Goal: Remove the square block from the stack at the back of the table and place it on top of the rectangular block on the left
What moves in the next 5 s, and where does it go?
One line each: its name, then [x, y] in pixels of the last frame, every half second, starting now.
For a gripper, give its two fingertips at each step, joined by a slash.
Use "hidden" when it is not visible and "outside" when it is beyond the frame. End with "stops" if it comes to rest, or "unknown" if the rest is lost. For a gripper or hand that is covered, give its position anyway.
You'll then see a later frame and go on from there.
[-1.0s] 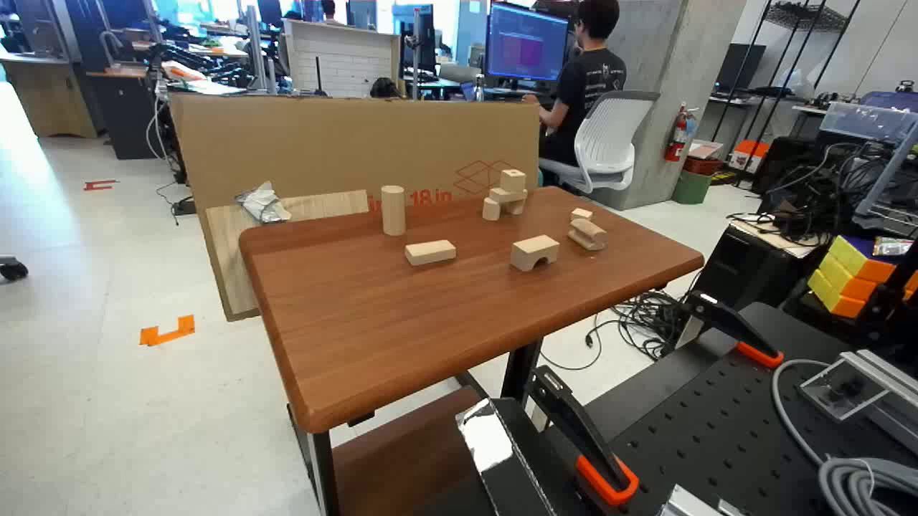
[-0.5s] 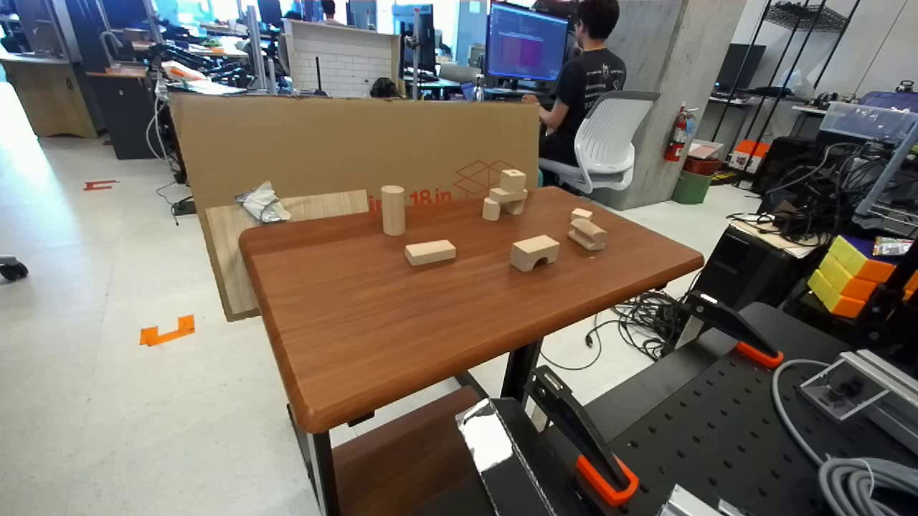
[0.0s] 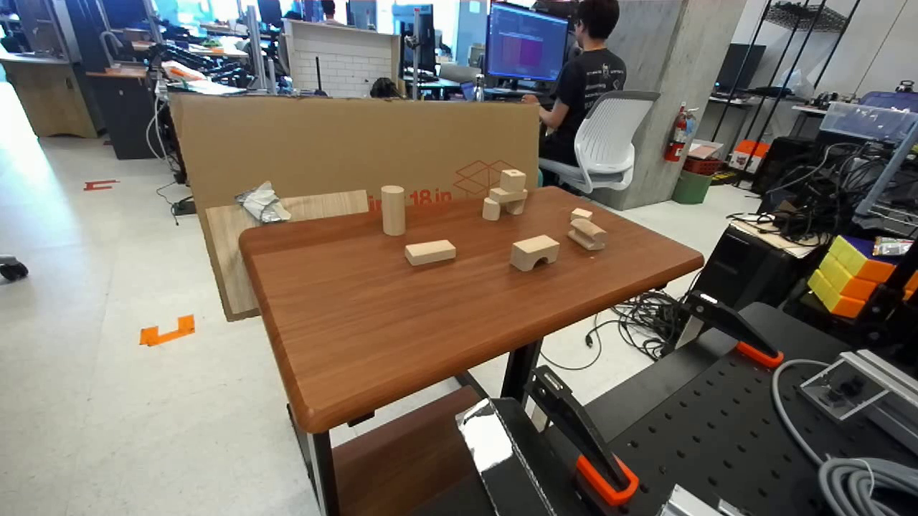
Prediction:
gripper: outside outside outside outside [568, 50]/[518, 42] [555, 87]/[504, 83] [552, 125]/[505, 125] [547, 155]/[503, 159] [541, 168]/[499, 174] [524, 183]/[505, 187] [507, 175]/[491, 177]

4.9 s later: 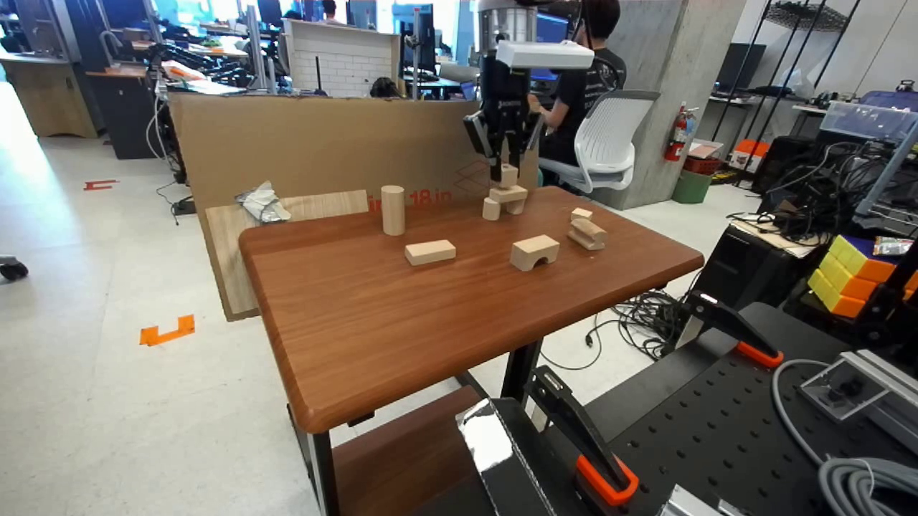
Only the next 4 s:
wooden cube block: [505, 176] [485, 184] [467, 196] [453, 208] [442, 217] [432, 226] [429, 233] stops
gripper: [514, 179]/[498, 182] [487, 179]/[470, 182] [478, 198]/[461, 204] [459, 210]/[440, 216] [448, 218]/[429, 224] [442, 227]/[422, 233] [439, 234]/[418, 240] [442, 239]/[420, 244] [458, 223]/[405, 234]

